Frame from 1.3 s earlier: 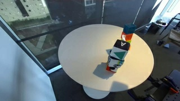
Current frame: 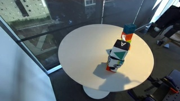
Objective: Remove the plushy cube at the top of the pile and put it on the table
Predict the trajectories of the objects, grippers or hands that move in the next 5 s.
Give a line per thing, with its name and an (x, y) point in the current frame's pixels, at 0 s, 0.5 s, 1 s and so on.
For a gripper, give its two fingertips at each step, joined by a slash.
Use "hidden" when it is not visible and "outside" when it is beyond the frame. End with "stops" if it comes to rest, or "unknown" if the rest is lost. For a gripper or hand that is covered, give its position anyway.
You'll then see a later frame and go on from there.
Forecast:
plush cube with letter A and green triangle: (120, 50) (120, 50) (120, 50) (120, 50) (120, 50) (120, 50) (121, 49) (122, 47) (123, 45) (131, 36) (139, 34)
gripper: (167, 37)/(153, 37) (150, 37)/(137, 37) (139, 37)/(128, 39) (133, 35)/(125, 39) (130, 39)/(123, 45) (128, 41)/(123, 48) (128, 42)/(123, 50) (126, 45)/(124, 49) (127, 41)/(126, 42) (136, 32)/(135, 33) (145, 30)/(144, 30)

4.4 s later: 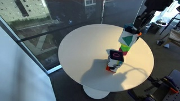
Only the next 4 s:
plush cube with letter A and green triangle: (129, 37) (137, 35) (144, 34) (144, 35) (142, 36) (142, 47) (141, 57) (139, 58) (139, 58)
gripper: (134, 34)/(133, 34) (144, 30)/(142, 30) (149, 30)/(148, 30) (149, 33)/(148, 33) (146, 34)/(145, 34) (148, 30)/(142, 31) (151, 27)/(140, 28) (153, 25)/(142, 27) (158, 24)/(146, 26)

